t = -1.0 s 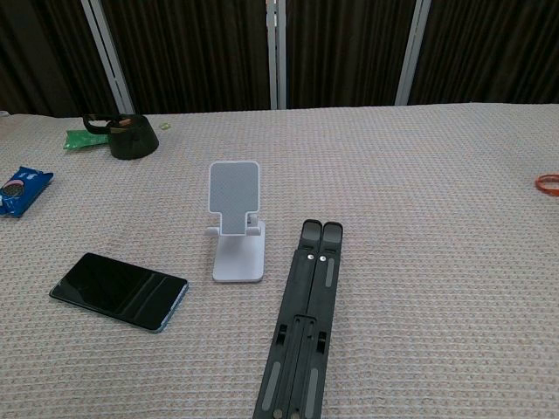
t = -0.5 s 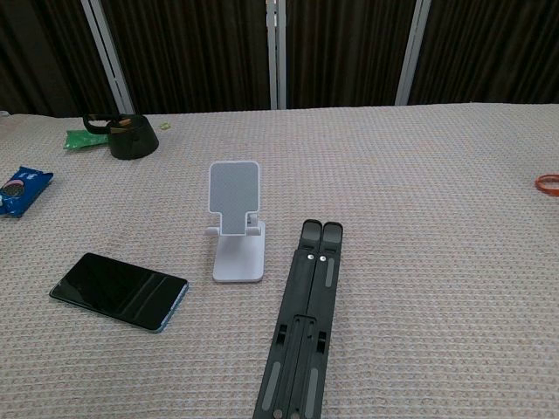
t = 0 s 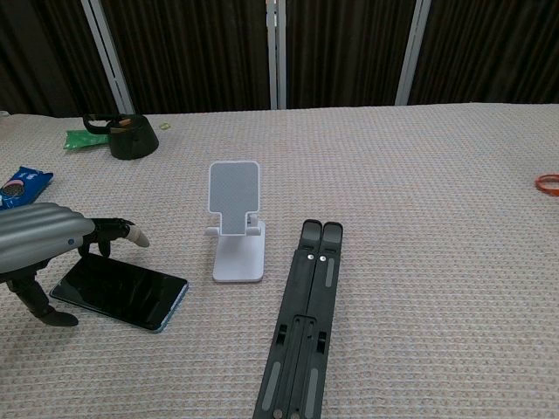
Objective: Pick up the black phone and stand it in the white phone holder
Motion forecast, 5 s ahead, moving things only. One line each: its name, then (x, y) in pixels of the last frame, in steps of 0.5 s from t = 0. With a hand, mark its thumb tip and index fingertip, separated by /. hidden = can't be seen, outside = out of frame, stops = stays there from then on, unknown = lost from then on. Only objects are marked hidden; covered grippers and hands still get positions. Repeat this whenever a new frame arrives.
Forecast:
black phone: (119, 292) (109, 302) (114, 250) (133, 154) (173, 131) (210, 156) (231, 169) (226, 172) stops
five-fingered robot hand: (76, 321)/(147, 244) (83, 328)/(134, 277) (84, 274)/(110, 234) (102, 175)/(126, 138) (136, 140)/(161, 118) (175, 160)/(200, 146) (196, 168)/(222, 162) (193, 171)/(227, 172) (185, 158)/(268, 165) (160, 109)/(216, 73) (116, 71)/(91, 0)

